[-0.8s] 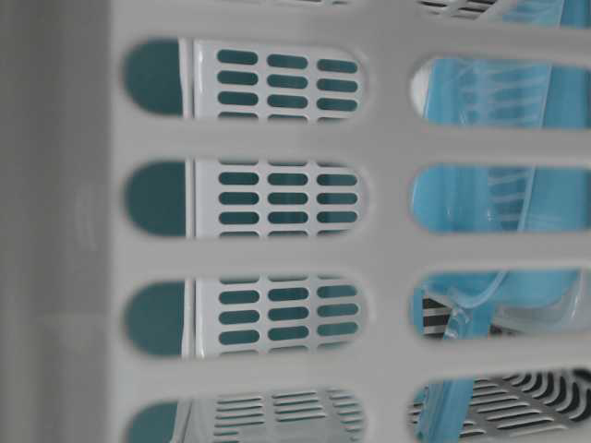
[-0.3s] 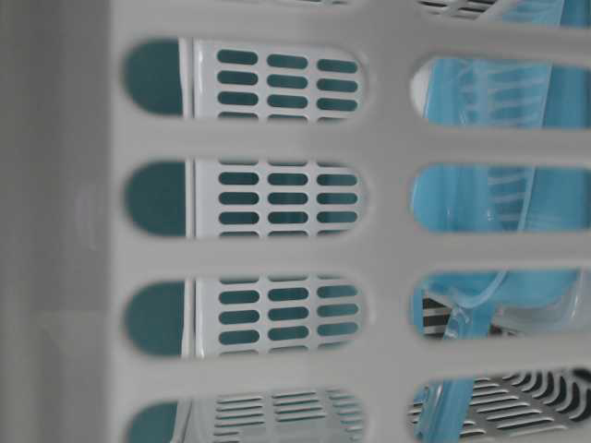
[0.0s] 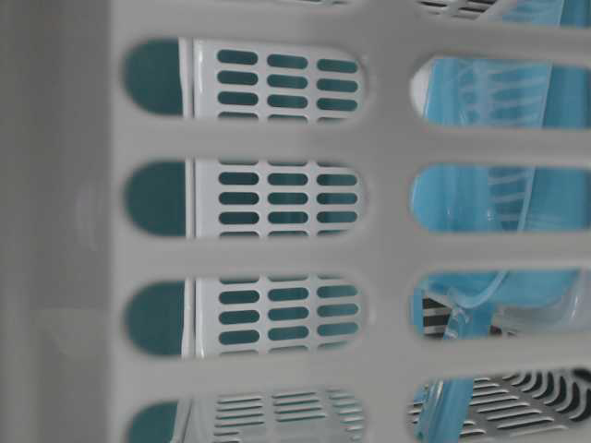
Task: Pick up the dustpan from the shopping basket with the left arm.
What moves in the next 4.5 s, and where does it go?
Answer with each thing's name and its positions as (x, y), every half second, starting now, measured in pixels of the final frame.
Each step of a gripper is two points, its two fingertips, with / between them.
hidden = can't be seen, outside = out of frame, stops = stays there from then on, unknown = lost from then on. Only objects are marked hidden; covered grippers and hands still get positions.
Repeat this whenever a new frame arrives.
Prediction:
blue plastic dustpan: (506, 183) (506, 183) (506, 183) (506, 183) (506, 183) (298, 170) (78, 157) hidden hidden hidden
black robot gripper: outside (146, 340)/(139, 325) (310, 332)/(289, 311) (466, 369)/(425, 334) (514, 370)/(485, 345) (323, 344)/(322, 325) (115, 318)/(140, 302) outside outside outside

